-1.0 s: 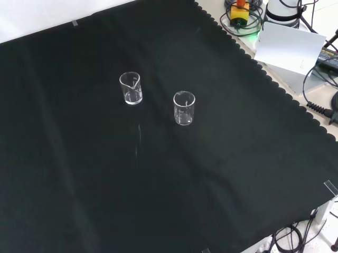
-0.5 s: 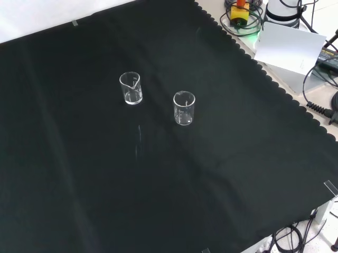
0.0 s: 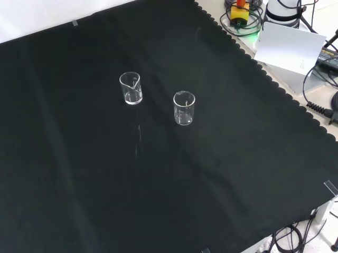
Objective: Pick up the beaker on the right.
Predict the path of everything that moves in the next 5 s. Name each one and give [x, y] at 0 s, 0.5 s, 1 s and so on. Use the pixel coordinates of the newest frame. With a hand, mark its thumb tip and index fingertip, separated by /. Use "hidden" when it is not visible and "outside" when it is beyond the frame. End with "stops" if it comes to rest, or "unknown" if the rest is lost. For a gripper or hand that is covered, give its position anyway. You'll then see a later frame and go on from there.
white and black robot hand: outside outside outside [148, 23]/[106, 14] [145, 34]/[102, 26] [143, 45]/[98, 39] [139, 55]/[96, 51] [141, 59]/[99, 55] [145, 65]/[103, 64] [147, 70]/[105, 70] [149, 74]/[106, 75]

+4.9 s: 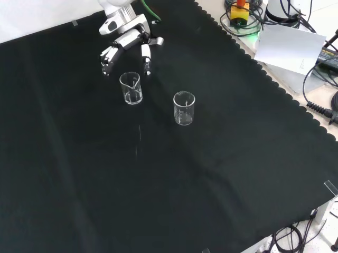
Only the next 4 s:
clear glass beaker: [131, 88] [131, 88] [131, 88] [131, 88] [131, 88] [131, 88] [131, 86] [130, 82] [129, 77]
white and black robot hand: [148, 73]/[106, 74] [150, 75]/[108, 78] [151, 78]/[111, 82] [151, 81]/[113, 86] [150, 83]/[112, 89] [150, 85]/[113, 91] [149, 85]/[115, 91] [147, 82]/[116, 86] [145, 79]/[117, 81]

